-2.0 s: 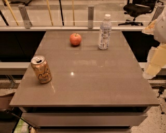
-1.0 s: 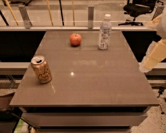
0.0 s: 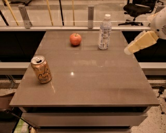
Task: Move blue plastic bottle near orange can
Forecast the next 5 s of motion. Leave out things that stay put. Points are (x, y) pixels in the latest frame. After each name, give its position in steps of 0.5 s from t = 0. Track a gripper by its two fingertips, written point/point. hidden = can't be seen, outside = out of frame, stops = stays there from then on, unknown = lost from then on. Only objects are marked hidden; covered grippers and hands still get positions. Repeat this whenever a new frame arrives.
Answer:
robot gripper with yellow fingers: (126, 51)/(147, 18) (121, 47)/(144, 18) (119, 45)/(144, 18) (116, 41)/(142, 20) (113, 37)/(139, 20) (111, 35)/(136, 20) (108, 34)/(132, 21) (105, 34)/(127, 21) (102, 34)/(122, 21) (100, 34)/(118, 22) (97, 34)/(113, 23)

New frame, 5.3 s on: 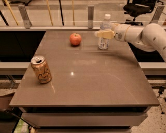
clear plastic water bottle: (105, 33) (104, 33) (104, 33) (104, 33) (102, 32) (100, 30) (98, 30) (94, 32) (91, 36) (84, 41) (77, 47)
robot gripper with yellow fingers: (96, 34)/(110, 23) (96, 32)/(103, 26) (96, 31)/(101, 27) (96, 31)/(101, 27) (95, 30)/(99, 25) (92, 28)/(96, 23) (89, 28)/(94, 23) (85, 31)/(91, 25) (81, 35)/(87, 29) (74, 40)/(80, 33) (67, 45)/(73, 38)

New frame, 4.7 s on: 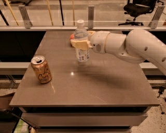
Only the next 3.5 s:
clear plastic water bottle: (82, 43) (75, 49) (69, 53) (67, 55) (66, 55) (66, 55) (64, 55) (64, 56)
robot gripper with yellow fingers: (72, 42)/(78, 35) (64, 47)/(70, 40) (59, 51)/(65, 44) (56, 52)/(62, 45) (56, 52)/(62, 45) (54, 53)/(63, 45) (51, 55)/(65, 44) (47, 63)/(74, 42)

